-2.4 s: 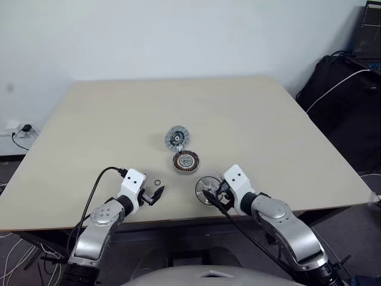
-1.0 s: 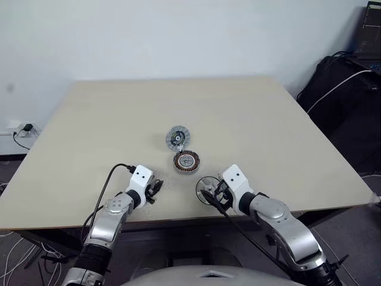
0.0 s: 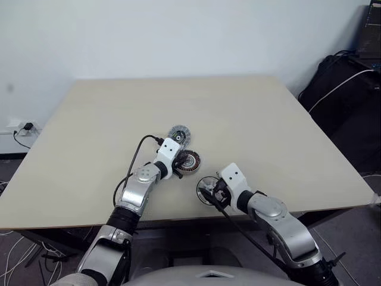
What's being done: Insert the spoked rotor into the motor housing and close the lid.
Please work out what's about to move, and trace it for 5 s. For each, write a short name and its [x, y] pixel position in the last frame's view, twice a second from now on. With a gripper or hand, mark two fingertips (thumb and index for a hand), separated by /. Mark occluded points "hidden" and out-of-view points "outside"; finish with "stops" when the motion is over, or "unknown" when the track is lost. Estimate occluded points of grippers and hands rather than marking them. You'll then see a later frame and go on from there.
left gripper: [188, 155]/[184, 153] [191, 158]/[187, 156] [194, 159]/[184, 155] [182, 155]/[178, 153] [169, 173]/[166, 172] [170, 177]/[167, 176] [171, 178]/[168, 178] stops
right gripper: [199, 188]/[217, 173] [200, 189]/[219, 174] [200, 189]/[219, 175] [199, 186]/[217, 172] [197, 171]/[209, 163] [182, 161]/[191, 154] [175, 158]/[182, 152] [174, 161]/[180, 155] stops

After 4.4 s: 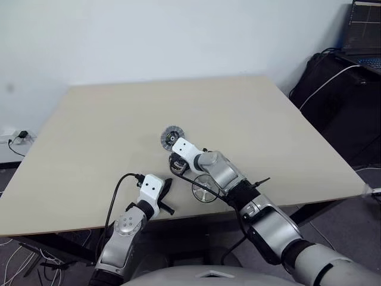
small metal ring: hidden hidden hidden hidden [184, 160] [184, 160] hidden hidden [168, 180] stops
right gripper: [173, 161]/[179, 155] [174, 160]/[179, 154] [174, 160]/[179, 154] [176, 158]/[182, 153] [203, 160]/[208, 155] [211, 183]/[229, 179] [211, 185]/[224, 182] [212, 187]/[220, 185] [212, 188]/[218, 187] [216, 184]/[229, 184] [205, 178]/[221, 174]
human hand: outside outside outside outside outside [355, 213]/[351, 203] [281, 193]/[278, 184] [206, 172]/[204, 166] [174, 174]/[169, 171] [233, 158]/[233, 154] outside

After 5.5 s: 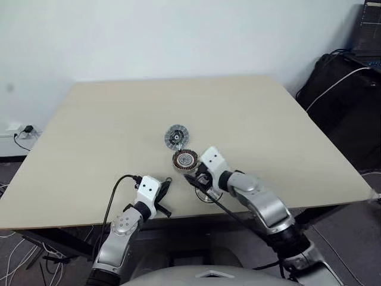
left gripper: [171, 182]/[168, 181] [158, 186]/[155, 186] [153, 188]/[150, 188] [155, 186]/[152, 185] [156, 185]/[153, 184] [156, 185]/[153, 184] [153, 187]/[150, 186] [151, 188]/[148, 187] [150, 190]/[147, 189] [150, 190]/[147, 189] [154, 188]/[150, 187]
right gripper: [184, 175]/[199, 163] [163, 186]/[178, 173] [157, 189]/[169, 176] [160, 184]/[168, 176] [163, 181]/[167, 175] [158, 175]/[167, 166] [157, 182]/[167, 170] [157, 184]/[166, 171] [157, 182]/[163, 173] [160, 175]/[163, 170] [165, 168]/[168, 164]

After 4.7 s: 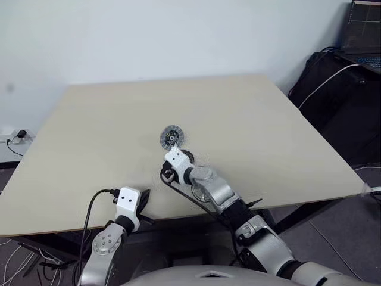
left gripper: [151, 190]/[148, 189] [156, 186]/[153, 185] [162, 182]/[158, 181] [169, 179]/[166, 179] [171, 178]/[168, 178] [171, 179]/[168, 178] [173, 177]/[170, 176] [172, 179]/[169, 178] stops
right gripper: [162, 171]/[166, 166] [167, 166]/[171, 161] [173, 161]/[176, 156] [175, 161]/[179, 156] [175, 157]/[179, 153] [176, 159]/[180, 154] [176, 160]/[180, 155] [176, 159]/[180, 154] [174, 159]/[179, 154] [174, 158]/[179, 153] [193, 150]/[196, 146]

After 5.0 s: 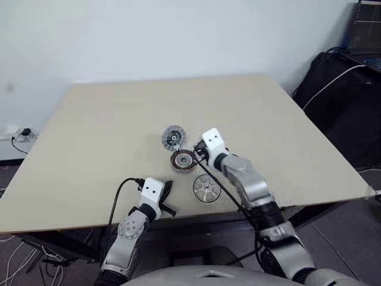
right gripper: [193, 150]/[196, 146] [213, 159]/[217, 156] [181, 154]/[185, 150] [177, 156]/[181, 152] [177, 157]/[181, 153] [188, 165]/[193, 163] [201, 174]/[206, 175] [210, 182]/[215, 187] [211, 186]/[215, 190] [213, 190]/[215, 194] [210, 187]/[212, 191]

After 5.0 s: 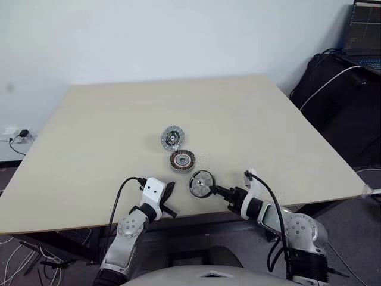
spoked rotor: [202, 184] [194, 166] [185, 150] [182, 154] [180, 155] [182, 160] stops
right gripper: [210, 187]/[212, 191] [201, 170]/[203, 174] [192, 154]/[194, 159] [189, 157]/[190, 161] [186, 159]/[188, 164] [194, 159]/[196, 162] [192, 157]/[195, 157] [184, 155]/[187, 152] [175, 154]/[179, 151] [177, 155]/[181, 151] [185, 151]/[188, 148]

